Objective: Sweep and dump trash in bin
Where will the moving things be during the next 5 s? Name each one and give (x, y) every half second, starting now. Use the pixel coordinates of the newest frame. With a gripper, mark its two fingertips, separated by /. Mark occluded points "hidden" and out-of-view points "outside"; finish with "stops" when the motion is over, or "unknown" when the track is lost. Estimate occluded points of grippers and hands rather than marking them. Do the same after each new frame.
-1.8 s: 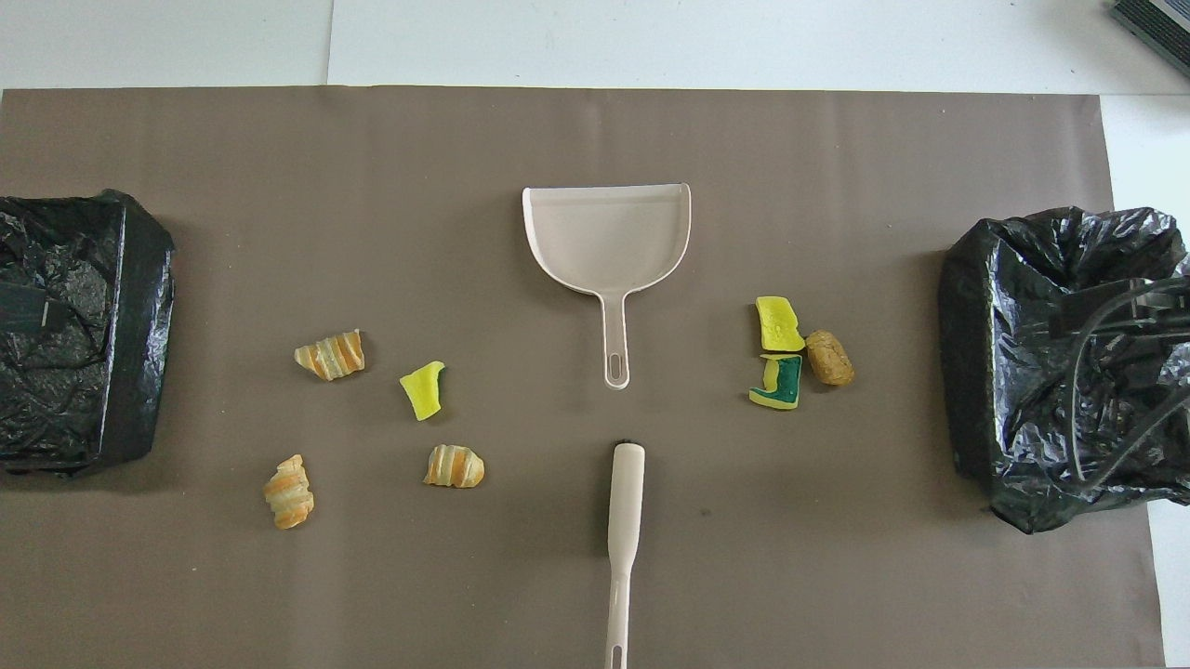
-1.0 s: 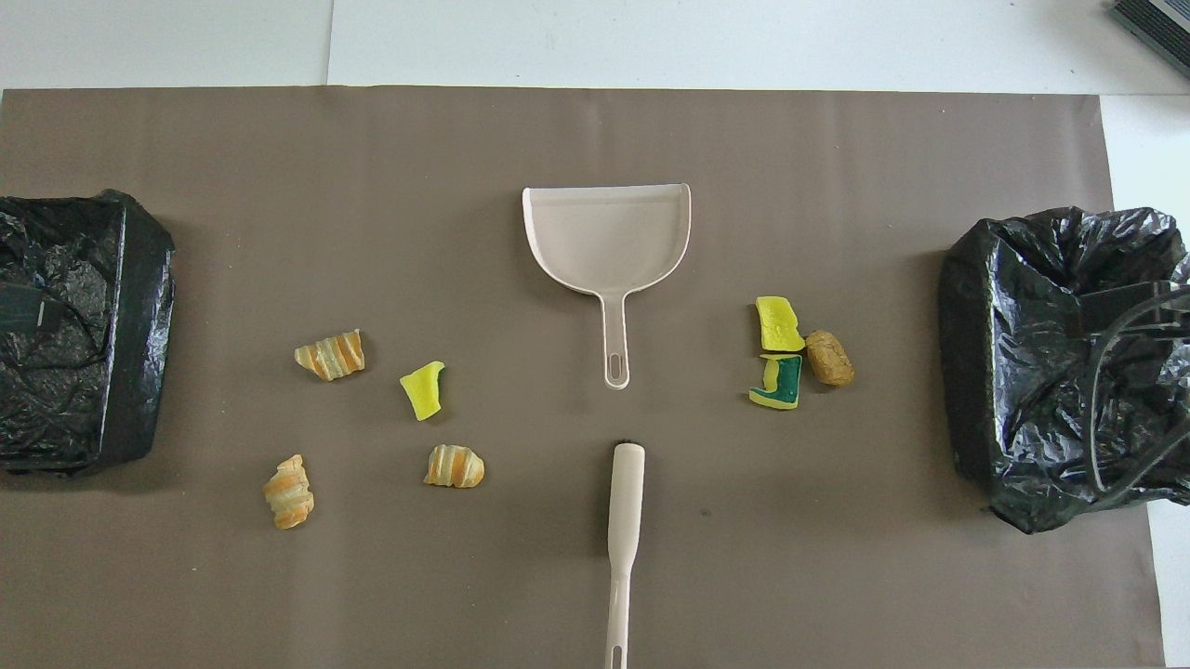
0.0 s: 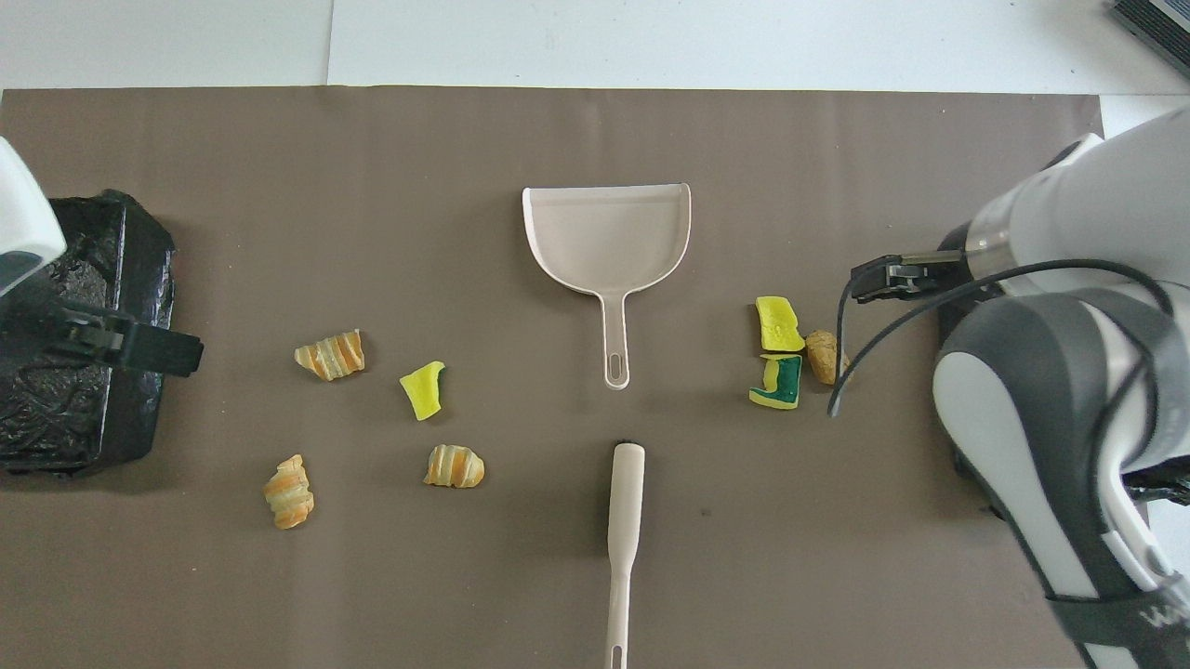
beige dustpan: (608, 251) (608, 251) (608, 251) (608, 251) (608, 251) (615, 245) (652, 230) (701, 286) (730, 308) (722, 345) (680, 379)
beige hand brush: (623, 554) (623, 554) (623, 554) (623, 554) (623, 554) (623, 554) (623, 554) (623, 554) (614, 548) (539, 504) (403, 470)
robot's left gripper: (201, 360)/(89, 334) (403, 458)/(308, 431) (518, 529)/(432, 510) (580, 577)/(502, 563) (633, 602)/(560, 594) (634, 608)/(578, 602) (640, 621)/(588, 614) (639, 617)/(602, 613) (626, 609)/(606, 607) (554, 561)/(533, 562) (400, 510)/(377, 516)
robot's right gripper: (937, 288)/(851, 288) (759, 276)/(687, 269) (659, 304)/(591, 299) (651, 311)/(583, 308) (641, 324)/(586, 321) (635, 316)/(612, 318) (728, 298)/(706, 310) (806, 339)/(789, 359) (839, 342)/(828, 365) (837, 366)/(828, 391) (786, 395)/(779, 420)

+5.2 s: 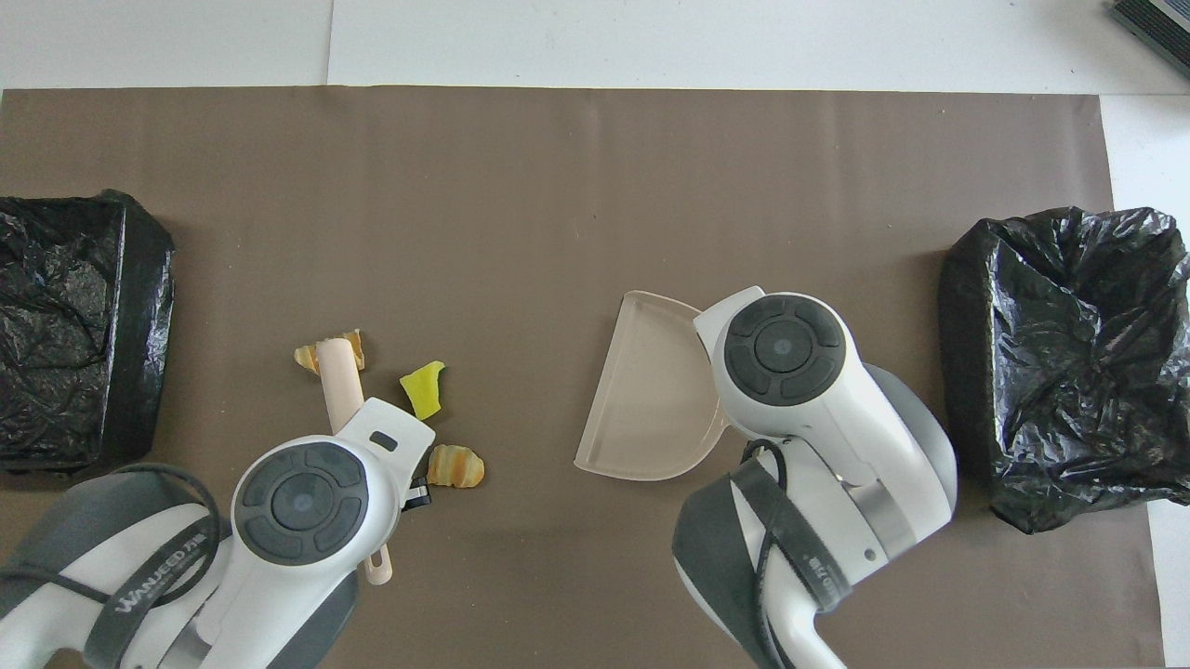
beige dustpan: (666, 390) (616, 411) (600, 420) (585, 426) (582, 428) (582, 433) stops
beige hand brush: (355, 459) (257, 512) (240, 542) (308, 518) (401, 482) (484, 469) (534, 466) (541, 464) (345, 383) (267, 372) (304, 404)
striped croissant piece: (331, 355) (331, 355) (331, 355) (331, 355) (331, 355) (331, 355) (331, 355) (331, 355) hidden (338, 356) (376, 362)
ridged croissant piece: hidden (288, 492) (289, 492) (326, 471) (418, 441) (515, 428) (577, 431) stops
short striped croissant piece: (454, 466) (454, 466) (454, 466) (454, 466) (462, 466) (501, 461) hidden hidden (506, 485) stops
tapered yellow sponge piece: (422, 388) (422, 388) (422, 388) (422, 388) (438, 385) (516, 370) (583, 374) (597, 377) (578, 387) stops
robot's left gripper: (361, 503)/(338, 511) (283, 554)/(261, 565) (273, 590)/(251, 603) (341, 554)/(322, 566) (429, 520)/(410, 528) (501, 513)/(482, 515) (540, 516)/(521, 513) (495, 481)/(475, 479) (329, 426)/(308, 426) (203, 419)/(183, 418) (265, 453)/(245, 449)
robot's right gripper: (757, 409)/(751, 434) (713, 419)/(707, 443) (694, 428)/(689, 452) (681, 431)/(677, 455) (681, 431)/(676, 455) (684, 435)/(679, 459) (683, 436)/(679, 460) stops

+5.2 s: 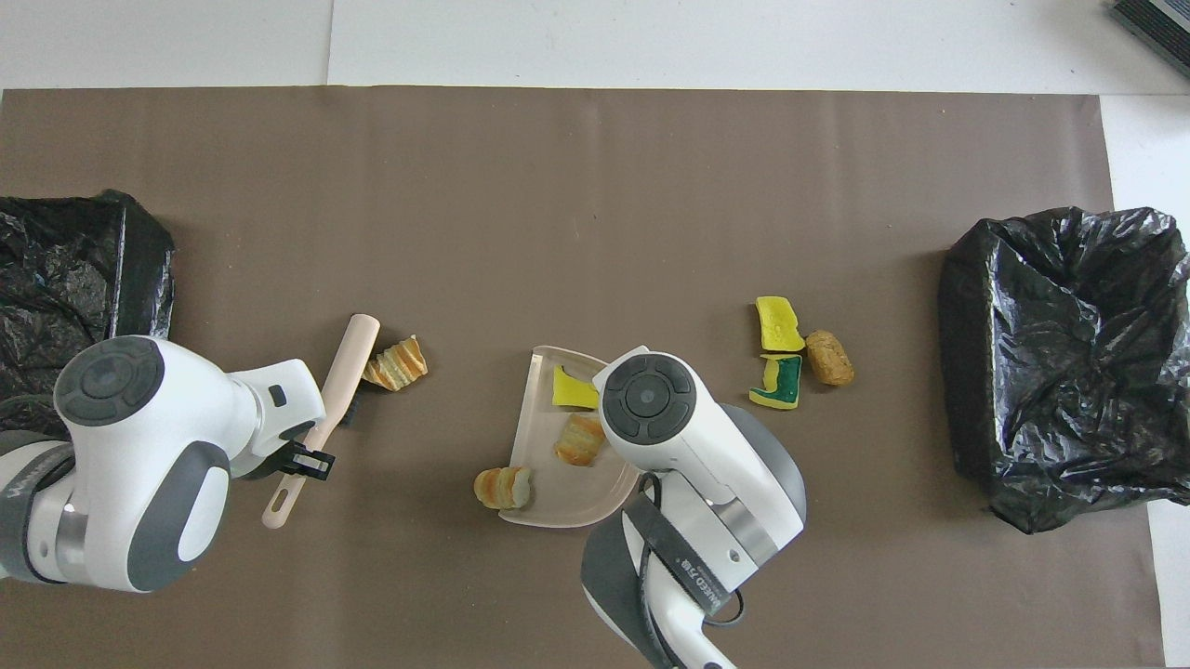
beige dustpan: (580, 439) (580, 439) (580, 439) (580, 439) (580, 439) (580, 439) (580, 439) (580, 439) (594, 430) (725, 348) (880, 285)
beige hand brush: (322, 420) (406, 448) (471, 477) (486, 483) (448, 464) (448, 465) (451, 462) (452, 457) (453, 454) (493, 481) (563, 561)
striped croissant piece: (394, 364) (469, 375) (526, 390) (556, 403) (556, 403) (556, 403) (556, 403) (556, 403) (569, 393) (700, 304) (854, 236)
ridged croissant piece: (578, 440) (578, 440) (582, 442) (586, 444) (586, 444) (586, 444) (586, 444) (586, 444) (601, 434) (731, 352) (881, 293)
short striped croissant piece: (502, 487) (502, 487) (502, 487) hidden (526, 496) (526, 496) (526, 496) (526, 496) (539, 486) (654, 398) (797, 333)
tapered yellow sponge piece: (575, 388) (575, 388) (586, 393) (601, 400) (601, 400) (601, 400) (601, 400) (601, 400) (615, 391) (754, 311) (912, 252)
robot's left gripper: (310, 464)/(291, 458) (416, 500)/(397, 495) (505, 544)/(484, 539) (481, 530)/(458, 527) (453, 513)/(431, 512) (456, 512)/(434, 513) (461, 509)/(440, 510) (462, 504)/(441, 505) (464, 501)/(443, 502) (482, 507)/(461, 508) (579, 611)/(558, 613)
robot's right gripper: (680, 445)/(676, 469) (680, 445)/(676, 469) (680, 446)/(676, 469) (680, 446)/(676, 469) (680, 446)/(676, 469) (680, 446)/(676, 469) (680, 446)/(676, 469) (680, 446)/(676, 469) (685, 442)/(681, 466) (847, 370)/(840, 396) (998, 325)/(987, 350)

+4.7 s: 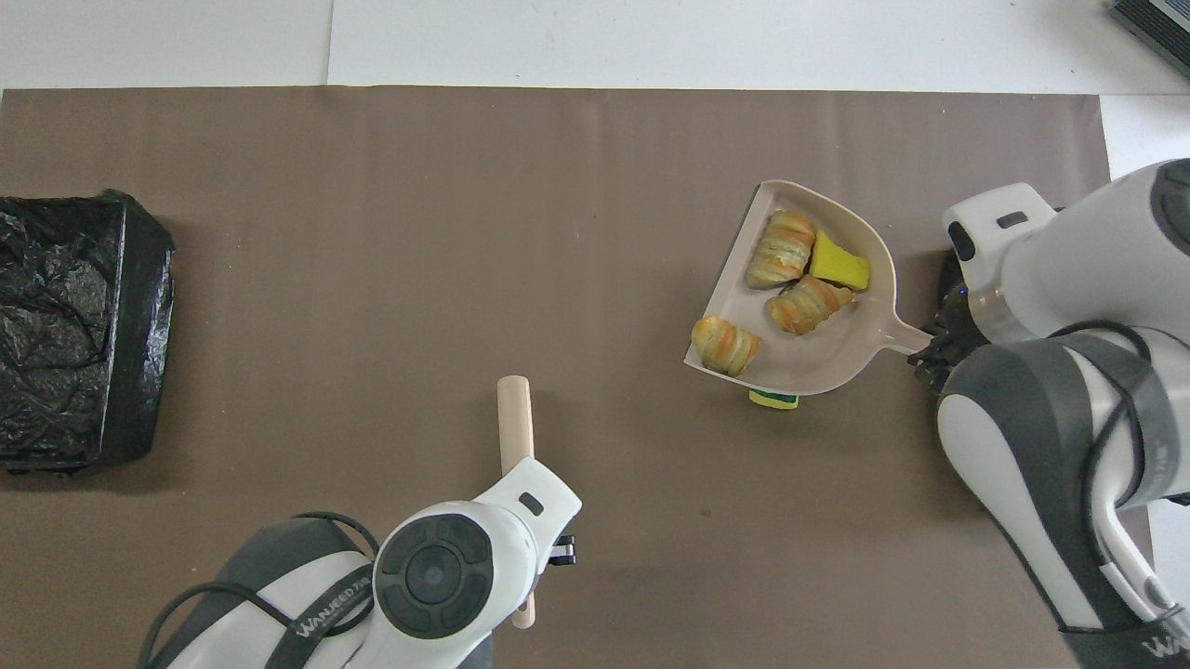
beige dustpan: (805, 297) (950, 289) (1098, 325) (1146, 356) (1153, 358) (1166, 360) (1173, 361) (1148, 349) (1040, 328) (865, 278) (683, 219)
beige hand brush: (519, 500) (579, 588) (587, 610) (587, 610) (593, 606) stops
striped croissant piece: (781, 249) (921, 242) (1058, 281) (1079, 319) (1032, 343) (1013, 353) (1013, 353) (1013, 353) hidden hidden (1013, 353)
ridged croissant piece: (809, 303) (949, 298) (1098, 328) (1132, 350) (1081, 368) (1059, 374) (1057, 370) (1058, 362) hidden hidden (1058, 362)
short striped croissant piece: (725, 344) (867, 340) (1024, 385) (1075, 422) (1047, 438) (1036, 444) (1036, 444) (1036, 444) (1036, 444) hidden (1036, 444)
tapered yellow sponge piece: (839, 262) (980, 256) (1122, 281) (1140, 300) (1079, 318) (1052, 326) (1051, 327) (1060, 312) hidden (1062, 312) (1062, 312)
robot's left gripper: (528, 543)/(507, 544) (596, 645)/(576, 647) (606, 664)/(586, 666) (604, 667)/(584, 667) (612, 665)/(571, 667) (609, 587)/(534, 589) (505, 427)/(420, 417) (319, 318)/(216, 297) (80, 322)/outside (17, 315)/outside (26, 292)/outside
robot's right gripper: (922, 335)/(912, 360) (1081, 325)/(1071, 351) outside outside outside outside outside outside (1169, 338)/(1156, 371) (857, 340)/(832, 357) (678, 288)/(653, 288)

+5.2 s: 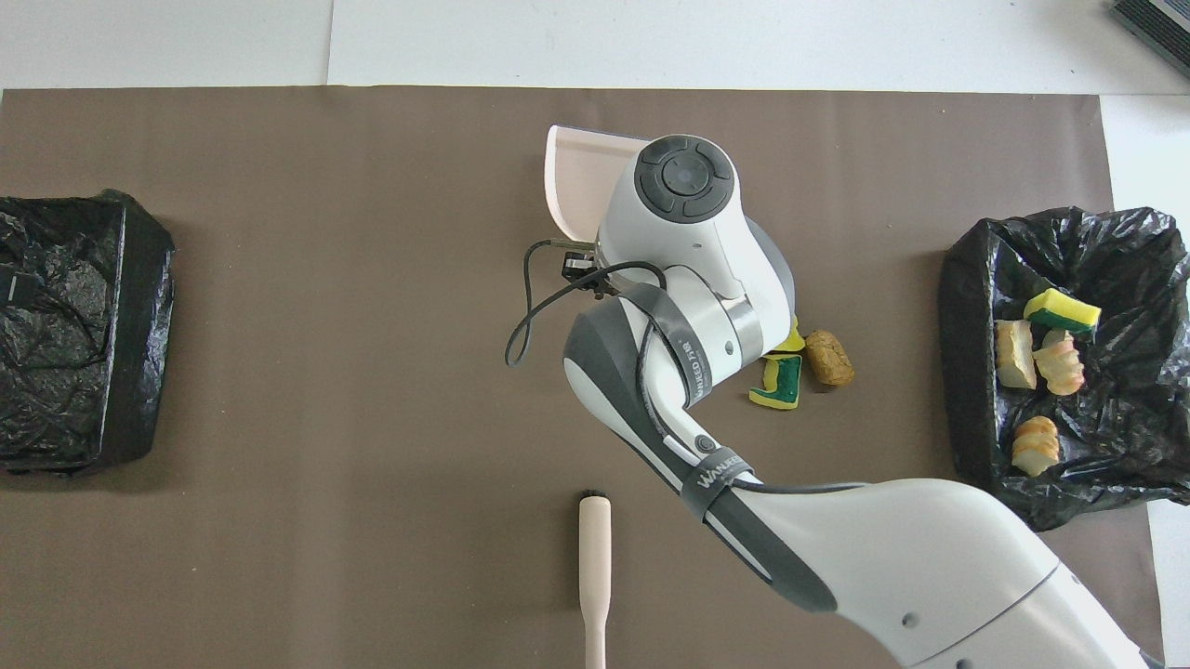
beige dustpan: (621, 197) (597, 211) (606, 234) (606, 234) (606, 234) (606, 234) (606, 234) (606, 234) (606, 234) (604, 232) (592, 223)
beige hand brush: (595, 600) (595, 600) (595, 600) (595, 600) (595, 600) (595, 600) (596, 601) (598, 602) (620, 595) (725, 537) (855, 470)
robot's left gripper: (18, 290)/outside (21, 293)/outside (19, 301)/outside (25, 305)/outside (42, 299)/outside (223, 269)/(117, 232) (456, 265)/(375, 233) (596, 289)/(523, 271) (625, 308)/(558, 295) (597, 305)/(556, 296) (577, 294)/(555, 288)
robot's right gripper: (627, 294)/(604, 289) (595, 319)/(573, 313) (628, 341)/(566, 328) (647, 516)/(568, 513) (633, 663)/(558, 664) (643, 666)/(570, 666) outside outside (629, 667)/(608, 667) (739, 601)/(718, 601) (886, 520)/(864, 522)

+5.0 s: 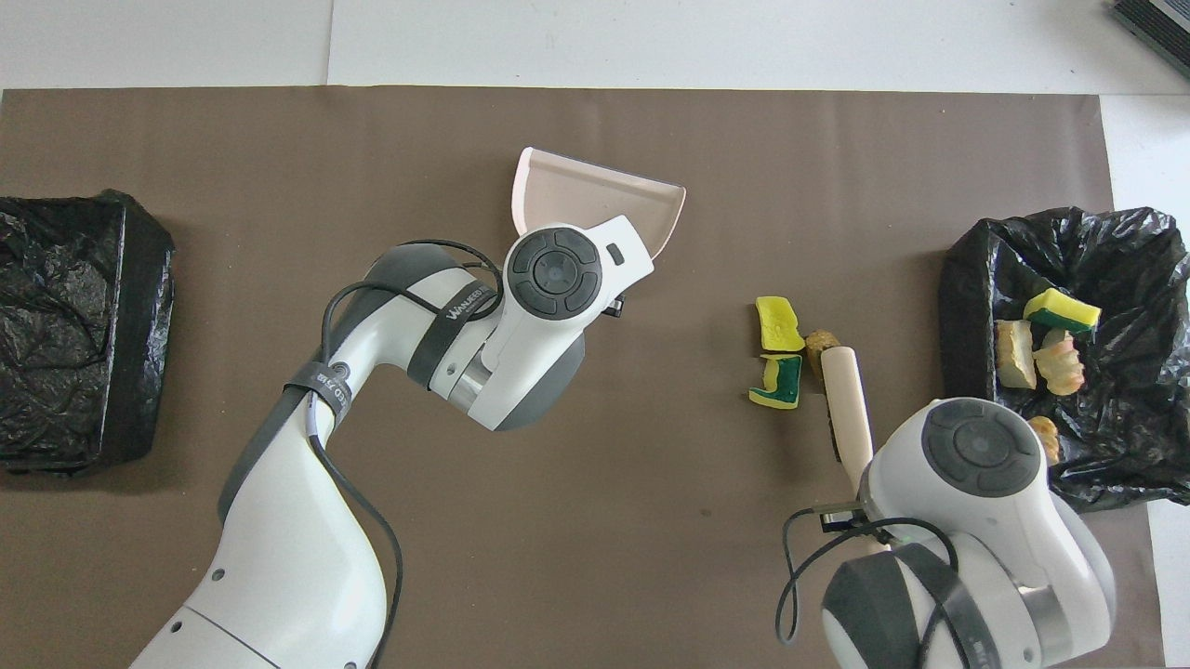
beige dustpan: (591, 223) (569, 241) (567, 298) (566, 308) (566, 319) (565, 323) (564, 323) (562, 321) (541, 333) (503, 357) (466, 380)
beige hand brush: (859, 468) (886, 430) (857, 420) (858, 428) (859, 435) (787, 447) (717, 446) (730, 420) (732, 412) (724, 419) (716, 425)
yellow sponge piece: (779, 323) (778, 323) (768, 320) (759, 320) (751, 320) (734, 321) (716, 323) (706, 326) (693, 335) (679, 351) (664, 366)
green and yellow sponge piece: (777, 381) (777, 381) (773, 383) (759, 389) (746, 395) (701, 411) (646, 425) (608, 424) (591, 424) stops
small brown potato: (829, 359) (828, 359) (810, 361) (796, 365) (781, 370) (726, 373) (654, 365) (598, 339) (562, 342) (544, 370) (525, 397)
robot's left gripper: (576, 294)/(553, 288) (512, 308)/(494, 291) (492, 332)/(485, 309) (487, 348)/(482, 325) (486, 350)/(481, 327) (486, 350)/(481, 327) (484, 348)/(479, 325) (484, 347)/(479, 324) (441, 338)/(435, 314) (392, 385)/(386, 361) (379, 425)/(372, 401)
robot's right gripper: (889, 518)/(868, 520) (918, 473)/(897, 477) (873, 475)/(853, 478) (860, 482)/(839, 485) (875, 496)/(854, 498) (751, 504)/(733, 505) (660, 509)/(641, 509) (711, 492)/(690, 494) (820, 414)/(800, 420) (784, 429)/(766, 437) (734, 488)/(717, 496)

